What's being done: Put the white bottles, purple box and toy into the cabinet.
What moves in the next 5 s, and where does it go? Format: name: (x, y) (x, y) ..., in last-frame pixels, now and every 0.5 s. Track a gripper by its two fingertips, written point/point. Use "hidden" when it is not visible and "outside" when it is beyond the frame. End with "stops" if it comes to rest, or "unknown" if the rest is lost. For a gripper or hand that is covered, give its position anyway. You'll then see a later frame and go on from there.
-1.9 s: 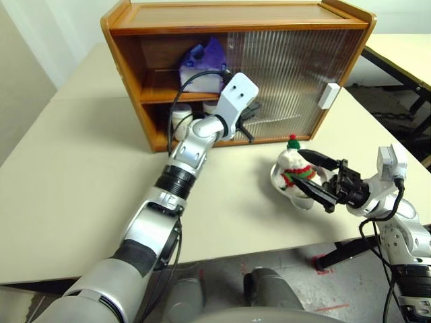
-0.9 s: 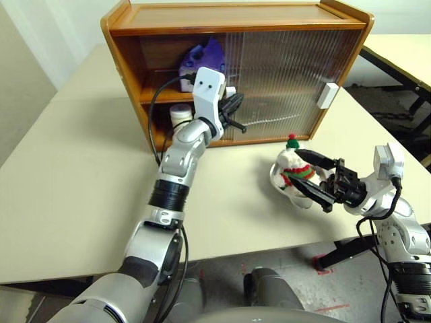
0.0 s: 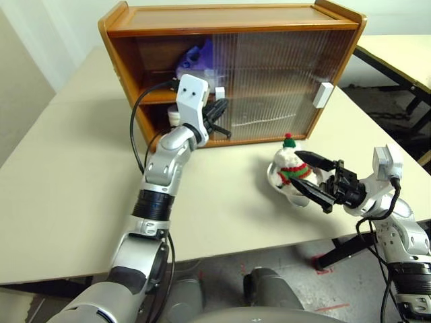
ribbed glass sliding door: (267, 87) (248, 88) (243, 88) (254, 87) (257, 86) (255, 86) (254, 87) (242, 87) (223, 87) (204, 87) (204, 87)
ribbed glass sliding door: (281, 85) (276, 85) (279, 85) (292, 86) (296, 86) (294, 85) (293, 85) (291, 85) (291, 85) (290, 85) (299, 86)
white plush snowman toy: (293, 168) (289, 167) (291, 167) (300, 171) (303, 172) (301, 172) (301, 172) (299, 171) (299, 171) (299, 170) (306, 174)
metal bowl with tabs: (296, 179) (292, 177) (295, 178) (304, 182) (306, 184) (305, 184) (304, 184) (303, 183) (302, 183) (302, 182) (309, 186)
left gripper: (226, 98)/(228, 101) (208, 100)/(211, 102) (184, 100)/(187, 102) (188, 98)/(190, 100) (222, 99)/(224, 102) (237, 101)/(239, 103) (224, 101)/(226, 103) (205, 101)/(208, 103) (186, 103)/(188, 105) (166, 105)/(168, 107) (150, 106)/(153, 108)

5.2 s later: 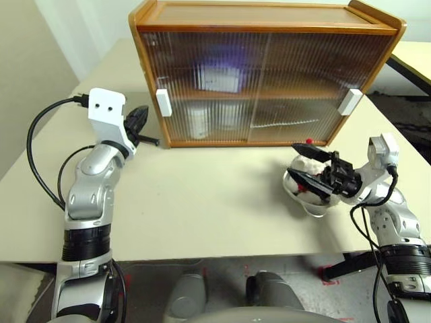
ribbed glass sliding door: (209, 86) (214, 85) (213, 85) (202, 85) (199, 85) (197, 86) (195, 86) (193, 86) (194, 86) (196, 86) (207, 85)
ribbed glass sliding door: (306, 87) (311, 87) (312, 86) (302, 85) (300, 85) (294, 84) (269, 85) (245, 85) (217, 85) (207, 85) (221, 85)
white plush snowman toy: (310, 177) (315, 180) (316, 180) (309, 176) (308, 175) (304, 174) (304, 174) (302, 174) (302, 174) (304, 175) (314, 179)
metal bowl with tabs: (314, 188) (319, 190) (319, 190) (312, 186) (310, 185) (307, 184) (306, 184) (304, 183) (305, 184) (307, 185) (317, 189)
left gripper: (145, 106)/(148, 108) (153, 119)/(178, 134) (169, 147)/(186, 174) (185, 149)/(200, 179) (191, 145)/(207, 175) (194, 143)/(209, 173) (195, 142)/(211, 172) (195, 140)/(212, 170) (187, 137)/(207, 162) (185, 136)/(207, 159) (187, 135)/(209, 159)
right gripper: (291, 145)/(287, 168) (310, 133)/(306, 155) (376, 96)/(372, 97) (379, 98)/(376, 100) (363, 98)/(360, 99) (344, 96)/(341, 99) (315, 97)/(312, 100) (290, 98)/(287, 100) (267, 101)/(265, 104) (263, 104)/(260, 107) (295, 116)/(290, 120)

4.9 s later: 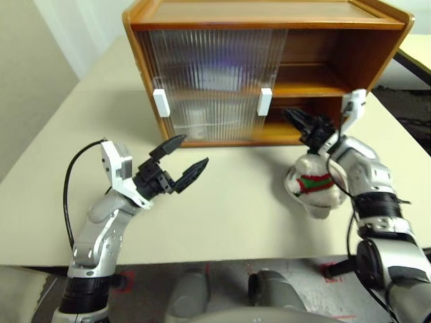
ribbed glass sliding door: (207, 85) (206, 84) (208, 82) (210, 82) (209, 82) (209, 82) (210, 82) (213, 82) (220, 81) stops
ribbed glass sliding door: (221, 85) (219, 84) (223, 82) (225, 82) (223, 82) (223, 82) (223, 82) (226, 82) (232, 82) (228, 84) (228, 84)
white plush snowman toy: (315, 179) (314, 178) (317, 179) (314, 179) (317, 151) (324, 107) (331, 62) (325, 61) (323, 63) (318, 64) (317, 64)
left gripper: (187, 135)/(208, 159) (190, 133)/(211, 158) (193, 134)/(213, 160) (194, 134)/(213, 161) (194, 134)/(213, 161) (194, 133)/(213, 159) (193, 132)/(213, 157) (192, 133)/(213, 159) (193, 132)/(214, 157) (198, 135)/(218, 161) (198, 136)/(218, 163)
right gripper: (287, 108)/(283, 112) (326, 147)/(318, 155) (329, 172)/(319, 180) (317, 169)/(313, 172) (320, 140)/(318, 143) (330, 96)/(327, 98) (339, 51)/(337, 54) (334, 48)/(329, 50) (356, 73)/(348, 77) (364, 153)/(363, 155) (352, 186)/(357, 197)

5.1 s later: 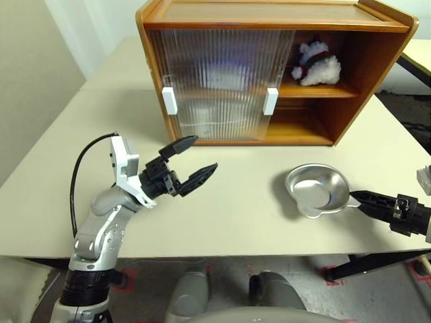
metal bowl with tabs: (319, 190) (314, 186) (309, 156) (307, 127) (297, 120) (294, 115) (292, 112) (296, 113) (294, 114) (296, 113) (299, 113)
right gripper: (349, 192)/(356, 205) (344, 183)/(345, 187) (341, 153)/(342, 156) (335, 128)/(335, 131) (320, 120)/(319, 122) (315, 116)/(314, 118) (306, 115)/(303, 118) (308, 118)/(301, 121) (308, 157)/(307, 158) (263, 124)/(261, 126) (261, 108)/(258, 110)

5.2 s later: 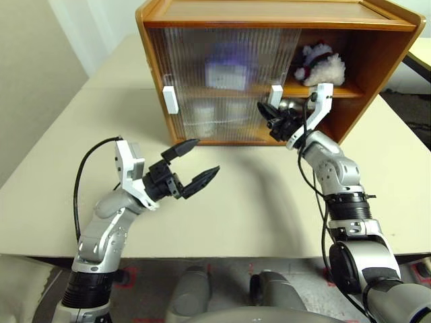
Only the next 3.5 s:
ribbed glass sliding door: (218, 83) (227, 82) (228, 83) (221, 83) (212, 84) stops
ribbed glass sliding door: (232, 83) (249, 83) (265, 84) (287, 84) (300, 84) (306, 83) (310, 83) (312, 84)
white plush snowman toy: (321, 65) (328, 66) (329, 66) (323, 66) (314, 64) (312, 63) (313, 63) (316, 64)
left gripper: (199, 140)/(220, 167) (200, 140)/(221, 166) (201, 139)/(221, 166) (202, 140)/(222, 167) (203, 140)/(221, 167) (204, 141)/(222, 168) (204, 141)/(222, 168) (152, 142)/(177, 156)
right gripper: (260, 102)/(257, 104) (277, 99)/(274, 101) (292, 99)/(289, 101) (318, 97)/(314, 99) (339, 96)/(336, 97) (348, 96)/(345, 97) (354, 95)/(351, 96) (349, 138)/(333, 140)

